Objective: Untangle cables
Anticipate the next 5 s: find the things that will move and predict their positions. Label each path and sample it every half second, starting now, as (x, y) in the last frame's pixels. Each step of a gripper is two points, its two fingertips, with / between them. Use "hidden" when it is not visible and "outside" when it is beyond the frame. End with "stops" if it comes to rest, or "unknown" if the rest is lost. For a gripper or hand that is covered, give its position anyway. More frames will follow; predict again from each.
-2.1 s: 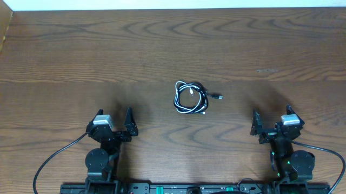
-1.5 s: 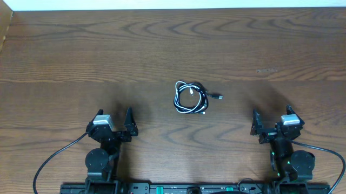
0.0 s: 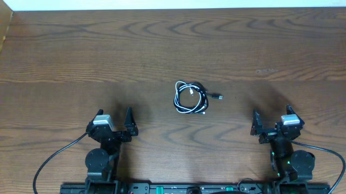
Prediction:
robot's left gripper: (104, 110)/(130, 109) (104, 110)/(130, 109) (104, 110)/(130, 109) (104, 110)/(130, 109) (104, 110)/(130, 109) (104, 110)/(130, 109) (104, 110)/(130, 109) (102, 103)/(131, 103) (130, 72)/(158, 74) (164, 72)/(182, 74) (173, 79)/(183, 79)
robot's right gripper: (255, 110)/(285, 106) (255, 110)/(285, 106) (255, 110)/(285, 106) (255, 110)/(285, 106) (255, 110)/(285, 106) (250, 111)/(278, 106) (243, 115)/(269, 106) (245, 97)/(272, 88) (242, 80)/(268, 73) (243, 77)/(263, 71) (245, 81)/(261, 77)

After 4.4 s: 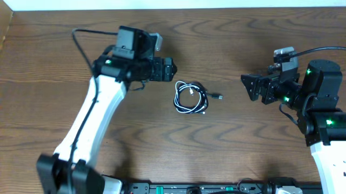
black USB cable: (194, 98) (194, 98) (195, 98) (194, 94) (189, 84) (187, 77) (194, 78) (183, 98) (174, 112) (173, 110) (169, 103)
white USB cable: (190, 98) (191, 98) (191, 98) (190, 94) (186, 84) (186, 80) (192, 81) (181, 100) (174, 116) (173, 115) (170, 109)
robot's left gripper: (157, 69)/(177, 71) (171, 77)/(184, 78) (182, 86)/(184, 86) (183, 71)/(184, 71) (185, 65)/(186, 65) (185, 62)/(185, 61) (190, 65)/(191, 63) (188, 72)/(194, 57) (147, 103)/(166, 93) (152, 109)/(160, 107) (160, 112)/(164, 111)
robot's right gripper: (242, 76)/(264, 70) (245, 80)/(261, 76) (245, 82)/(261, 79) (242, 79)/(255, 77) (219, 74)/(228, 71) (191, 73)/(200, 65) (187, 74)/(192, 69) (193, 65)/(193, 65) (204, 76)/(207, 76) (207, 83)/(210, 82) (207, 84)/(210, 83)

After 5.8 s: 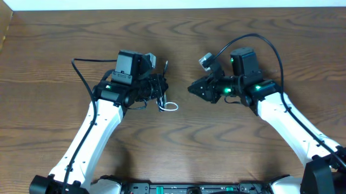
black USB cable: (162, 92) (157, 95) (159, 96) (157, 98) (156, 98) (163, 89) (160, 91) (159, 93) (157, 95) (157, 93) (172, 98)
white USB cable: (165, 100) (160, 102) (161, 103) (163, 106) (161, 113) (170, 100) (168, 97) (164, 96) (161, 95) (163, 95) (176, 101)
robot's left gripper: (166, 86)/(167, 86) (158, 88)/(159, 88) (159, 91)/(160, 91) (154, 92)/(155, 91) (159, 87)/(160, 87) (166, 80)/(167, 79) (156, 74)/(156, 73) (152, 74)/(151, 73) (151, 84)/(151, 83) (154, 81)/(155, 80) (174, 92)/(175, 92)
robot's right gripper: (187, 90)/(191, 86) (167, 117)/(172, 104) (165, 111)/(165, 111) (202, 91)/(202, 91) (184, 86)/(185, 85) (183, 86)/(189, 84) (183, 86)/(191, 84) (172, 93)/(181, 90) (167, 97)/(178, 86) (176, 92)/(183, 84) (220, 76)/(230, 76)

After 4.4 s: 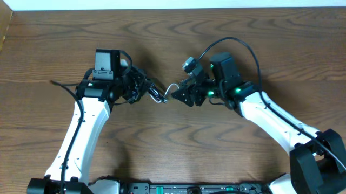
black USB cable: (155, 92) (169, 97) (183, 102) (197, 108) (198, 107) (198, 104) (198, 101) (191, 93) (192, 97) stops
white USB cable: (161, 93) (174, 100) (187, 107) (200, 113) (200, 113) (200, 110) (200, 106) (195, 99) (197, 102) stops
robot's left gripper: (152, 82)/(153, 81) (174, 87)/(175, 86) (170, 93)/(171, 94) (179, 104)/(200, 108) (176, 100)/(191, 102) (178, 104)/(189, 105) (185, 100)/(186, 100) (188, 84)/(188, 84) (191, 88)/(192, 88) stops
robot's right gripper: (173, 94)/(180, 85) (215, 75)/(225, 74) (227, 78)/(238, 78) (237, 76)/(250, 78) (237, 77)/(250, 79) (237, 77)/(250, 79) (236, 79)/(250, 82) (206, 76)/(209, 75) (204, 68)/(211, 70) (205, 70)/(209, 71) (202, 75)/(202, 75)

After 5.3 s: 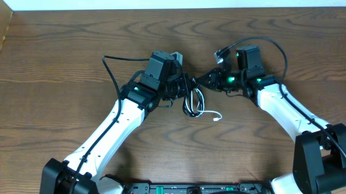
black USB cable: (192, 98) (188, 94) (187, 89) (189, 88) (191, 87) (190, 87) (189, 88) (191, 90) (185, 96) (191, 88) (187, 94)
white USB cable: (199, 102) (196, 97) (190, 79) (187, 81) (185, 83) (183, 84) (181, 84) (182, 83) (180, 87) (190, 81) (189, 90)
robot's left gripper: (193, 84)/(194, 84) (193, 72)/(194, 72) (185, 70)/(186, 69) (179, 69)/(180, 68) (178, 76)/(177, 75) (178, 76)/(178, 75) (174, 75)/(174, 74) (177, 77)/(177, 76) (172, 83)/(172, 82) (188, 67)/(189, 67) (191, 75)/(192, 74)
robot's right gripper: (197, 82)/(197, 82) (184, 97)/(187, 98) (199, 81)/(205, 82) (188, 92)/(193, 88) (187, 93)/(195, 84) (183, 98)/(191, 87) (178, 89)/(186, 81) (188, 83)/(188, 83) (204, 80)/(204, 80) (198, 86)/(205, 82) (193, 85)/(200, 80)

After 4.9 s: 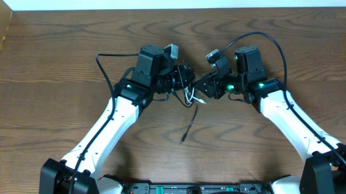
black USB cable: (188, 94) (185, 94) (189, 93) (195, 93) (201, 96) (195, 100) (190, 105) (187, 107) stops
white USB cable: (191, 90) (184, 88) (183, 84) (189, 84) (202, 86) (198, 92) (193, 97) stops
robot's left gripper: (193, 76)/(194, 76) (185, 71)/(186, 71) (185, 71)/(186, 71) (185, 71)/(185, 70) (177, 79)/(178, 79) (177, 82)/(178, 81) (162, 94)/(163, 94) (163, 91)/(174, 93) (171, 87)/(180, 90) (164, 90)/(172, 92) (169, 90)/(177, 92)
robot's right gripper: (194, 84)/(200, 80) (190, 89)/(199, 81) (180, 92)/(187, 84) (182, 85)/(182, 85) (214, 68)/(214, 68) (215, 68)/(215, 68) (267, 37)/(267, 37) (271, 48)/(273, 49) (270, 53)/(274, 54) (270, 54)/(275, 56) (269, 55)/(274, 57)

